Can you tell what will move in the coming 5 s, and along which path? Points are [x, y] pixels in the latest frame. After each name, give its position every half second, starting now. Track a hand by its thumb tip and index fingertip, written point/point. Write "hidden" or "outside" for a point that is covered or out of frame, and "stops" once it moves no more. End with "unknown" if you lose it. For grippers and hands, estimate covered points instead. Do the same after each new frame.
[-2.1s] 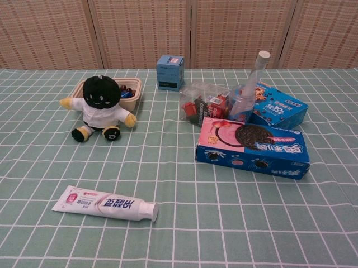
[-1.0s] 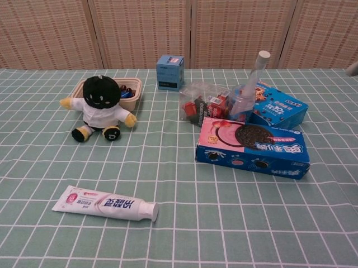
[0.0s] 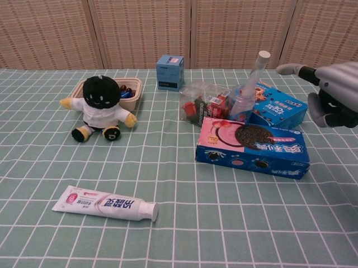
clear test tube with white stopper: [249, 87] [249, 87] [243, 86] [243, 86] [244, 87] [244, 87] [244, 87] [247, 86] [252, 78] [251, 57] [242, 37]
right robot hand: [312, 94]/[276, 70] [294, 98]/[261, 75] [283, 94]/[251, 72] [282, 100]/[256, 58] [264, 107]/[255, 53] [245, 95]/[242, 64] [239, 89]/[241, 72] [244, 84]/[244, 76] [248, 78]/[247, 70] [245, 54]/[245, 48] [237, 20]/[236, 14]

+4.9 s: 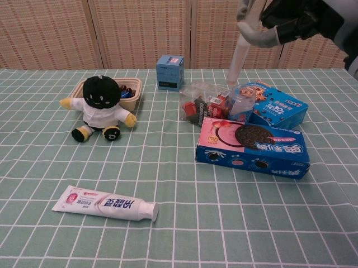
clear test tube with white stopper: [245, 37] [231, 36] [247, 59] [243, 57] [250, 56] [254, 60] [255, 64] [254, 67] [253, 70] [248, 76] [256, 80]
right robot hand: [238, 23]/[238, 17] [231, 8]/[229, 4] [235, 60]/[234, 54] [238, 46]/[235, 41] [245, 48]/[243, 43] [244, 59]/[243, 53] [245, 62]/[244, 56] [244, 68]/[243, 62] [243, 70]/[242, 64] [239, 75]/[237, 69] [244, 84]/[243, 78]

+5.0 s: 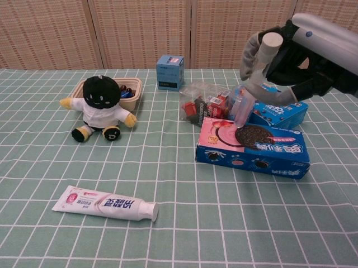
clear test tube with white stopper: [256, 80] [253, 64] [263, 24] [273, 23] [263, 43] [256, 56] [248, 73] [247, 81] [246, 86] stops
right robot hand: [244, 84]/[243, 78] [244, 63]/[242, 57] [262, 6]/[261, 1] [271, 7]/[270, 4] [260, 28]/[261, 23] [251, 45]/[252, 40] [243, 65]/[244, 60] [241, 77]/[242, 71] [242, 88]/[244, 74] [258, 93]/[255, 61] [282, 88]/[274, 45]

